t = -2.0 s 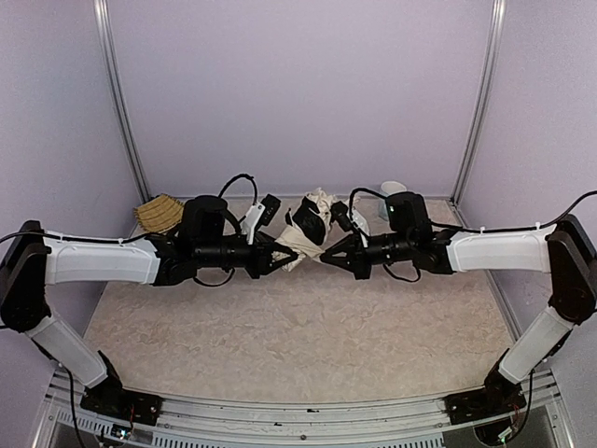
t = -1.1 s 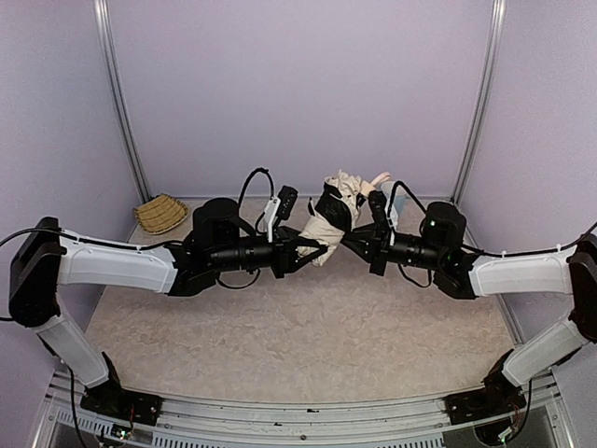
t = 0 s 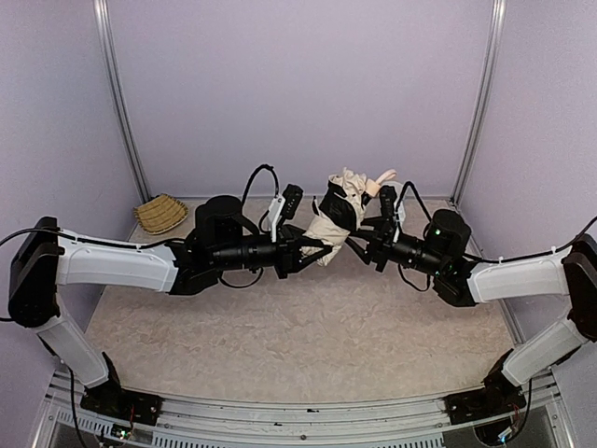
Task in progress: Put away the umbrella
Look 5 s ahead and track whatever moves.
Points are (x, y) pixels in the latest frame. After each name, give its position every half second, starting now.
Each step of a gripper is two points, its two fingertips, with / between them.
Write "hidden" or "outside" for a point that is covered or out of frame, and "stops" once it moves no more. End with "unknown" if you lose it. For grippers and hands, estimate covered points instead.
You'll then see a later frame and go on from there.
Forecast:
beige and black folded umbrella: (341, 213) (342, 211) (337, 224) (332, 275) (329, 309) (326, 315) (326, 315) (323, 318) (321, 263) (335, 233) (340, 225)
robot's left gripper: (327, 243)/(330, 247) (329, 241)/(332, 245) (320, 250)/(323, 255) (303, 285)/(307, 292) (301, 304)/(305, 334) (273, 265)/(291, 300) (233, 249)/(260, 267) (235, 258)/(261, 277) (240, 246)/(262, 275) (309, 210)/(329, 264) (336, 233)/(344, 265)
robot's right gripper: (340, 233)/(347, 224) (340, 229)/(348, 219) (358, 235)/(365, 227) (401, 233)/(415, 229) (395, 245)/(407, 241) (348, 269)/(357, 250) (301, 329)/(297, 292) (305, 328)/(303, 318) (302, 268)/(301, 256) (333, 234)/(326, 218) (341, 231)/(334, 214)

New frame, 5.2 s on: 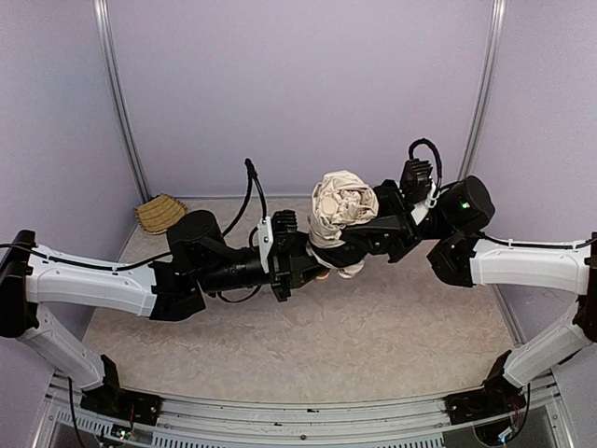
beige and black folded umbrella: (340, 225) (335, 219) (317, 250) (309, 290) (315, 300) stops
robot's left gripper: (338, 244)/(341, 256) (334, 241)/(338, 253) (287, 244)/(293, 252) (294, 282)/(303, 315) (289, 270)/(303, 313) (206, 235)/(238, 242) (279, 265)/(301, 288) (298, 281)/(309, 312) (307, 284)/(314, 313) (307, 292)/(311, 309) (310, 294)/(312, 302)
robot's right gripper: (338, 230)/(332, 213) (345, 251)/(329, 193) (369, 243)/(377, 196) (370, 251)/(382, 209) (369, 252)/(382, 213) (390, 234)/(413, 218) (342, 292)/(347, 270) (332, 311)/(330, 299) (328, 305)/(327, 300) (326, 303)/(326, 303) (328, 316)/(327, 307)

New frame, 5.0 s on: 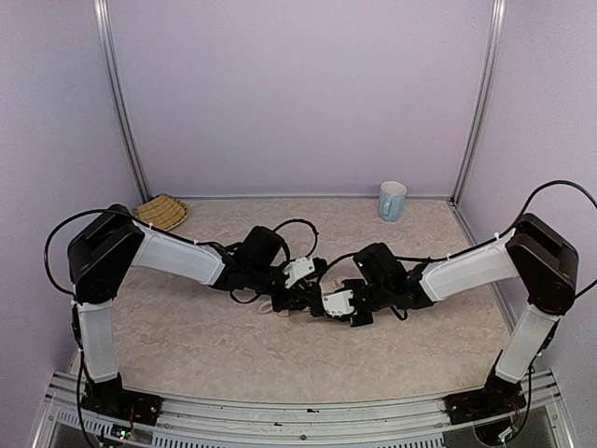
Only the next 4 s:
robot's left gripper: (310, 294)/(312, 302) (311, 294)/(313, 302) (316, 296)/(318, 304) (319, 295)/(321, 304) (311, 290)/(313, 298) (313, 293)/(314, 301) (312, 293)/(315, 304) (298, 282)/(306, 318) (212, 207)/(242, 223)
robot's right gripper: (328, 317)/(327, 307) (328, 309)/(327, 308) (333, 311)/(333, 311) (337, 289)/(337, 289) (327, 279)/(327, 279) (328, 266)/(331, 262) (345, 238)/(350, 233) (387, 231)/(396, 224) (444, 236)/(468, 235)

